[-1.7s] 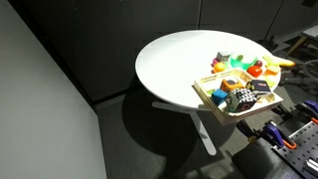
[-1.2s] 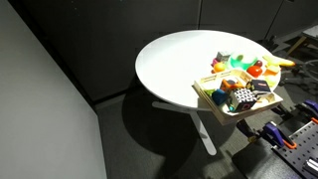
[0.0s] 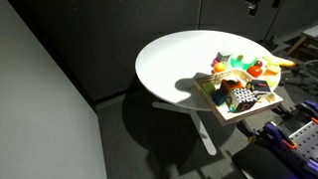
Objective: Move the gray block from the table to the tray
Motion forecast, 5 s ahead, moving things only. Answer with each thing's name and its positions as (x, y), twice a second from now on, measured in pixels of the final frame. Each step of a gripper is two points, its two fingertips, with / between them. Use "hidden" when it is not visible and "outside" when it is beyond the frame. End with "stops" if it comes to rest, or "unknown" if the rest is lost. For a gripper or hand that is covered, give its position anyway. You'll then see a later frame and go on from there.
gripper: (276, 7)/(254, 15) (262, 14)/(246, 21) (256, 17)/(242, 23) (256, 19)/(242, 24) (253, 33)/(240, 39) (249, 43)/(236, 49) (244, 48)/(231, 53) (241, 47)/(227, 51) (235, 49)/(221, 52) (233, 51)/(219, 54) (233, 51)/(220, 54)

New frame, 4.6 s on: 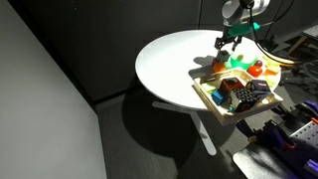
gray block: (223, 57) (223, 57) (224, 57) (229, 51) (240, 49) (250, 57) (252, 69) (245, 85) stops
gripper: (233, 51)/(219, 54) (233, 51)/(220, 55) (231, 55)/(222, 57) (235, 51)/(227, 53) (248, 46)/(239, 49) (261, 53)/(252, 58) (260, 64)/(253, 69) (260, 62)/(248, 71) (265, 52)/(251, 61) (276, 47)/(261, 57) (292, 39)/(276, 49)

